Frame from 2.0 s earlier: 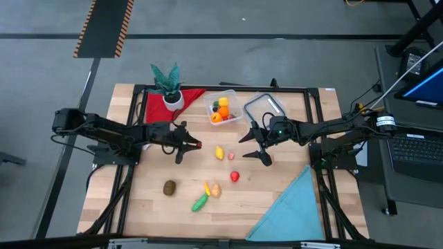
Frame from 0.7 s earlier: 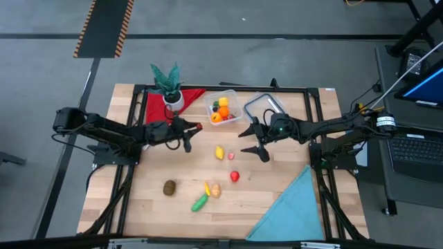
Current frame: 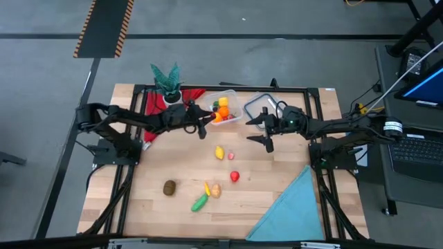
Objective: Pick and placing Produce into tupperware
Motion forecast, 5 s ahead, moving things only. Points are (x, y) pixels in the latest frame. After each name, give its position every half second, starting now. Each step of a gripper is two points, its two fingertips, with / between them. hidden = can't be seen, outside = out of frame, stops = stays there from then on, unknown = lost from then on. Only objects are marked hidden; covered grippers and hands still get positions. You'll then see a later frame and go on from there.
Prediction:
small dark red berry: (213, 116) (224, 104) (224, 101) (224, 100) hidden hidden hidden hidden hidden hidden (212, 111)
robot's left gripper: (215, 114)/(216, 117) (225, 102)/(226, 105) (225, 99)/(226, 102) (224, 99)/(225, 102) (220, 103)/(222, 105) (215, 104)/(216, 107) (215, 101)/(217, 107) (219, 97)/(221, 104) (218, 113)/(219, 121) (208, 137)/(207, 145) (201, 147)/(199, 156)
robot's right gripper: (246, 138)/(245, 124) (247, 138)/(247, 124) (247, 137)/(247, 124) (247, 137)/(247, 124) (248, 138)/(247, 125) (248, 139)/(247, 125) (248, 139)/(247, 125) (248, 139)/(247, 125) (248, 141)/(247, 128) (249, 152)/(245, 139) (247, 158)/(244, 144)

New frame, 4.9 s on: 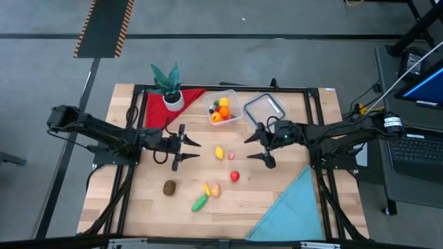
robot's right gripper: (247, 157)/(244, 143) (245, 158)/(243, 143) (239, 159)/(238, 146) (235, 159)/(235, 146) (233, 160)/(233, 148) (233, 164)/(232, 151) (231, 163)/(230, 150) (231, 163)/(230, 150) (231, 162)/(230, 150) (231, 159)/(231, 153) (229, 154)/(229, 151)

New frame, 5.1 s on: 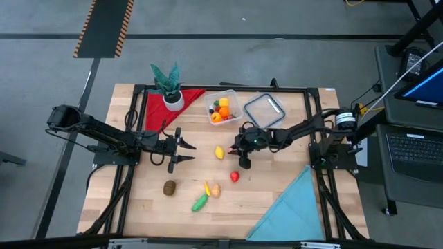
small pink fruit: (230, 150) (235, 135) (246, 130) (251, 129) (253, 118) (247, 111) (238, 101) (233, 97) (231, 99) (230, 101) (231, 104)
robot's right gripper: (228, 153)/(228, 150) (233, 138)/(233, 134) (244, 133)/(244, 129) (248, 132)/(248, 129) (250, 118)/(251, 116) (246, 116)/(247, 114) (236, 101)/(237, 99) (226, 95)/(227, 92) (228, 103)/(229, 101) (228, 103)/(229, 101) (229, 108)/(230, 106)

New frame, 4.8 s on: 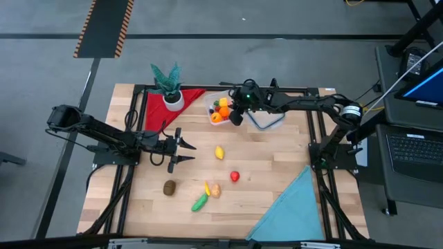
robot's left gripper: (197, 150)/(195, 158) (197, 150)/(195, 158) (197, 150)/(195, 158) (197, 150)/(195, 158) (197, 150)/(195, 158) (197, 150)/(195, 158) (197, 149)/(195, 158) (197, 143)/(196, 155) (195, 149)/(194, 161) (186, 156)/(187, 168) (173, 170)/(173, 182)
robot's right gripper: (229, 106)/(230, 104) (230, 110)/(231, 108) (229, 111)/(231, 108) (229, 108)/(232, 103) (227, 104)/(231, 99) (230, 115)/(232, 109) (238, 133)/(239, 126) (240, 135)/(241, 128) stops

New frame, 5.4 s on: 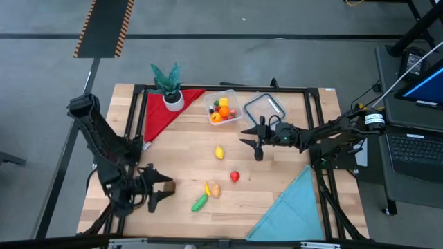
robot's left gripper: (173, 180)/(175, 192) (162, 183)/(171, 190) (159, 189)/(170, 195) (163, 193)/(171, 202) (165, 193)/(174, 200) (158, 187)/(169, 191) (163, 187)/(174, 191) stops

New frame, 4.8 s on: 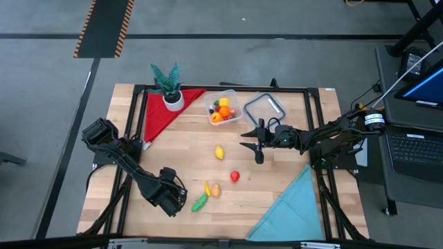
brown kiwi: hidden hidden hidden hidden hidden (184, 179) (192, 187) (203, 183) (209, 173) (210, 153) (208, 128)
robot's left gripper: (166, 186)/(177, 190) (165, 186)/(176, 190) (167, 184)/(177, 189) (167, 187)/(176, 191) (171, 183)/(180, 189) (183, 175)/(190, 183) (194, 183)/(198, 195) (207, 179)/(209, 191) (214, 169)/(215, 181) (214, 148)/(216, 159) (210, 123)/(215, 132)

